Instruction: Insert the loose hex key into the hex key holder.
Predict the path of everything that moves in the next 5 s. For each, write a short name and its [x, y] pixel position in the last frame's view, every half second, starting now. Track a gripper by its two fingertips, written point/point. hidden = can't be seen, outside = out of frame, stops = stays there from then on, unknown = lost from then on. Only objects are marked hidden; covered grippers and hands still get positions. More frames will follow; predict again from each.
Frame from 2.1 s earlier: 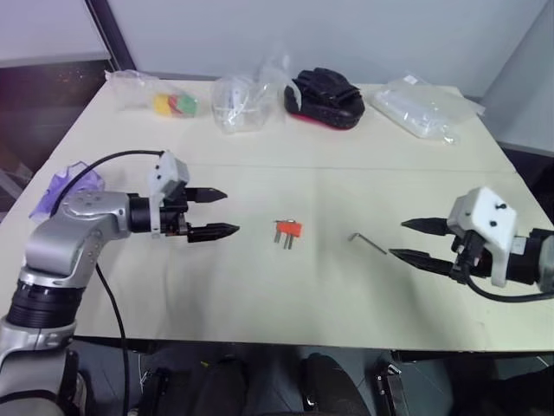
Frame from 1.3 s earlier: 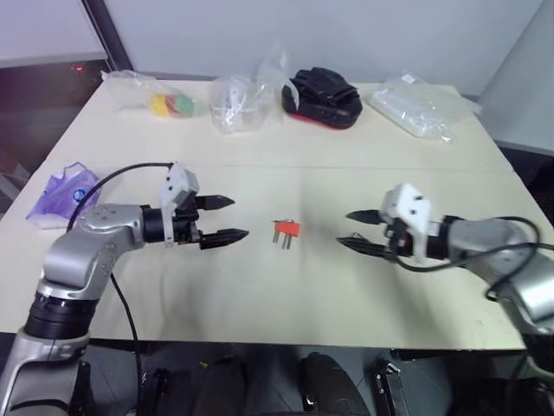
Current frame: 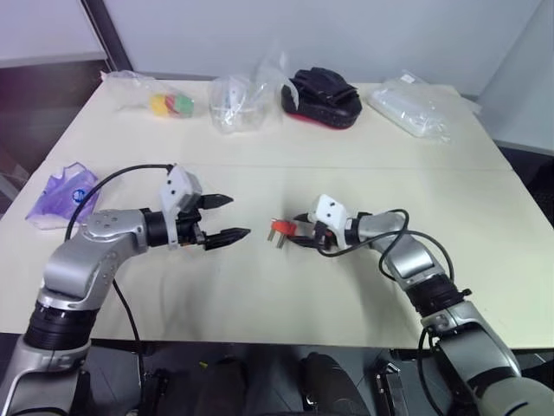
orange hex key holder with keys: [282, 231] [287, 212] [294, 187] [301, 163] [301, 163] [303, 161] [304, 160] [296, 157] [289, 154] [285, 150] [283, 151]
left gripper: [234, 199]/[251, 231] [253, 183]/[267, 213] [277, 162]/[289, 190] [302, 141]/[310, 168] [303, 147]/[311, 168] [305, 152]/[312, 167] [306, 157]/[313, 166] [299, 154]/[305, 162] [291, 152]/[297, 158] [287, 148]/[292, 155] [286, 150]/[292, 156]
right gripper: [293, 218]/[287, 237] [297, 202]/[293, 218] [305, 176]/[303, 194] [313, 151]/[313, 171] [313, 150]/[313, 171] [315, 149]/[315, 170] [317, 147]/[316, 170] [338, 176]/[328, 199] [359, 205]/[341, 229] [373, 224]/[351, 245] [361, 227]/[354, 233]

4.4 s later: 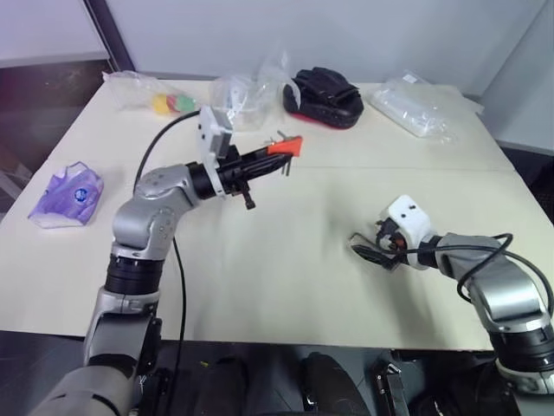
orange hex key holder with keys: [285, 150] [284, 151] [291, 147] [299, 142] [306, 138] stops
silver L-shaped hex key: [369, 243] [367, 239] [371, 157] [366, 62] [330, 64] [325, 84] [326, 88] [327, 88] [328, 89] [329, 90] [327, 94]
left gripper: [287, 148]/[293, 154] [286, 149]/[292, 156] [294, 145]/[300, 152] [302, 140]/[309, 146] [308, 135]/[314, 142] [309, 132]/[315, 139] stops
right gripper: [375, 224]/[351, 247] [364, 226]/[354, 235] [372, 140]/[367, 143] [379, 38]/[372, 37] [342, 38]/[337, 39] [335, 58]/[330, 60] [337, 63]/[332, 65] [338, 63]/[333, 65] [339, 63]/[334, 65] [340, 65]/[335, 67] [337, 68]/[331, 71]

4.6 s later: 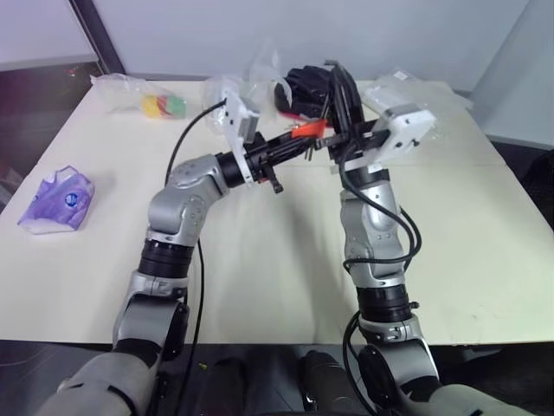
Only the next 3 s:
orange hex key holder with keys: [308, 134] [309, 134] [310, 133] [315, 144] [335, 206] [327, 223] [321, 236]
silver L-shaped hex key: [329, 90] [326, 95] [324, 106] [326, 148] [345, 211] [335, 226] [328, 238]
left gripper: [311, 133]/[317, 139] [311, 132]/[317, 138] [312, 131]/[318, 137] [318, 142]/[324, 148] [338, 205]/[344, 209] [305, 195]/[321, 208] [278, 173]/[301, 198]
right gripper: [340, 65]/[335, 67] [336, 69]/[330, 72] [338, 77]/[322, 82] [372, 103]/[318, 118] [428, 149]/[372, 161] [414, 161]/[362, 179] [400, 183]/[355, 207]

